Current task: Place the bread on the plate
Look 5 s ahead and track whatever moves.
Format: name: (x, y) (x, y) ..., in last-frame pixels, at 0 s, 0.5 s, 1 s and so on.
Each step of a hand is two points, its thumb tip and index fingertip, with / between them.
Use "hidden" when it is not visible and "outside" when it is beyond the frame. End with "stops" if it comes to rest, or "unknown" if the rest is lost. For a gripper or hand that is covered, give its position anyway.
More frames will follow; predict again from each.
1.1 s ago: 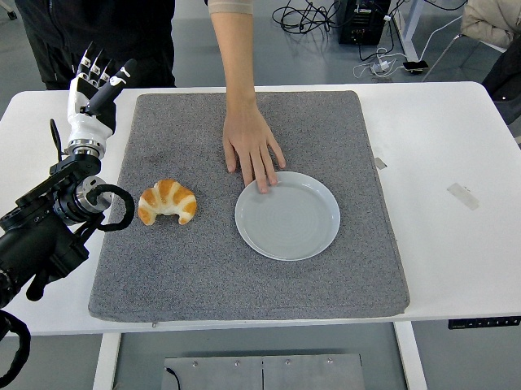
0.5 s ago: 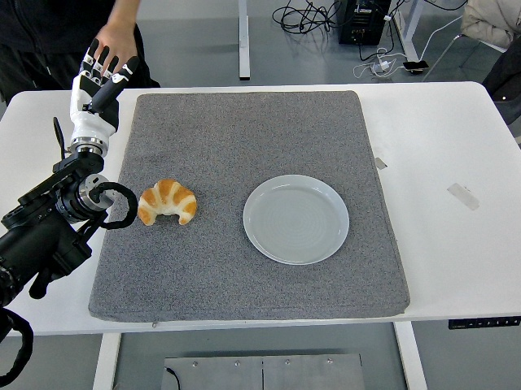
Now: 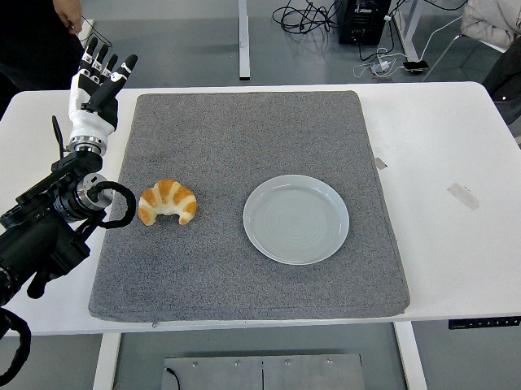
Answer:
left black and white robot hand: (134, 56)/(95, 38) (137, 54)/(98, 34) (137, 56)/(100, 23) (156, 83)/(128, 30) (162, 133)/(150, 66) (153, 179)/(155, 106) (142, 201)/(155, 129) (144, 217)/(166, 150) (159, 221)/(184, 157) (163, 220)/(188, 159) (172, 221)/(194, 173)

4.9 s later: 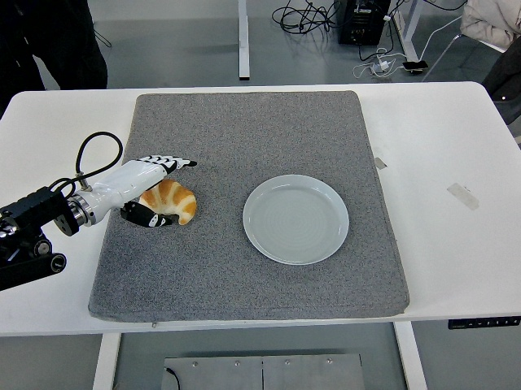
croissant: (167, 202) (164, 200) (165, 174) (188, 157) (248, 167) (278, 192) (287, 210) (292, 214) (292, 213) (295, 212) (296, 215)
left black and white robot hand: (172, 221)/(195, 164) (174, 217)/(190, 190) (174, 191)/(192, 166) (197, 174)/(216, 150) (255, 184)/(277, 161) (283, 207)/(307, 187) (290, 224)/(314, 204) (294, 227)/(318, 207) (295, 226)/(325, 196) (303, 223)/(338, 181) (318, 204)/(345, 153)

